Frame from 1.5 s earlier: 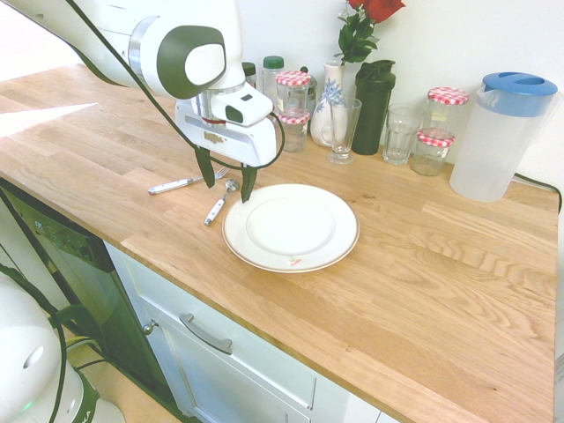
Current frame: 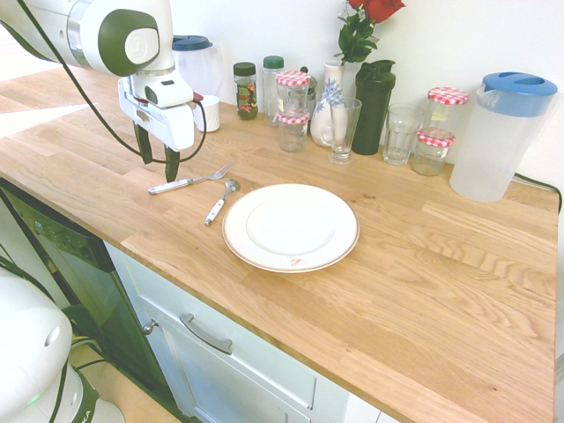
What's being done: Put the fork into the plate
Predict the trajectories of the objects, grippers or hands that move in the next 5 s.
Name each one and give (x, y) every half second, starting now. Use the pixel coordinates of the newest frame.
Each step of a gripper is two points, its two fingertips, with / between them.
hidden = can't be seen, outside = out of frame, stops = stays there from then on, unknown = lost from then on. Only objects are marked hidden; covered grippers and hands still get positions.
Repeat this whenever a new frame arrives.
fork with white handle: (190, 181) (190, 181) (190, 181) (190, 181) (192, 178) (204, 170) (240, 169) (271, 190) (283, 210) (286, 216) (286, 216)
gripper: (171, 179)/(151, 161) (182, 187)/(164, 169) (184, 187)/(173, 174) (181, 186)/(175, 179) (180, 181)/(180, 181) (192, 174)/(191, 173) (231, 170)/(231, 170) (260, 190)/(260, 189) (270, 213)/(270, 212) (272, 219)/(272, 218) (272, 218)/(272, 216)

